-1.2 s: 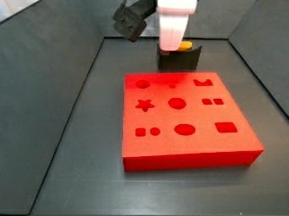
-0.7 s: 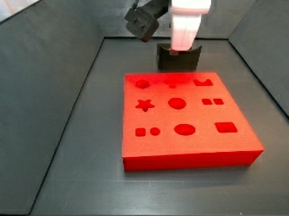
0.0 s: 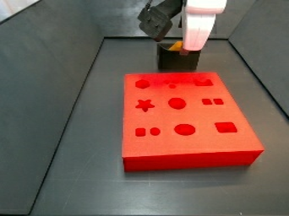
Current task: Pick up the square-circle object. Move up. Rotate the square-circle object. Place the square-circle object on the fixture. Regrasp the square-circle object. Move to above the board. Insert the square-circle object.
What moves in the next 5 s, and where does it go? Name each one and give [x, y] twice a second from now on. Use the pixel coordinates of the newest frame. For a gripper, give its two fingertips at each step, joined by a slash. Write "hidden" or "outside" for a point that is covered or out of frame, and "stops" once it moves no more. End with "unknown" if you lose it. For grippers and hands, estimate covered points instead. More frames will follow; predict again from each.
orange square-circle peg: [180, 47] [183, 27] [188, 8] [183, 4] [178, 1] [151, 3] [129, 5] [126, 5] [131, 6] [127, 8] [125, 14]
gripper: [184, 54]/[182, 31] [187, 26]/[186, 16] outside outside outside outside outside outside outside outside outside

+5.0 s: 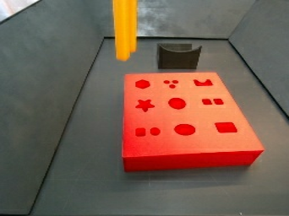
orange square-circle peg: [125, 14] [123, 25] [125, 44] [136, 56] [138, 70] [136, 86] [143, 90] [146, 93] [149, 92] [149, 93] [143, 105]
gripper: outside outside [134, 27]/[121, 19] [144, 48]/[135, 36] [141, 67]/[136, 51] [139, 84]/[134, 68] [150, 85]/[146, 69] [152, 90]/[147, 74] [153, 88]/[149, 72] [155, 85]/[152, 70] [144, 102]/[143, 85]

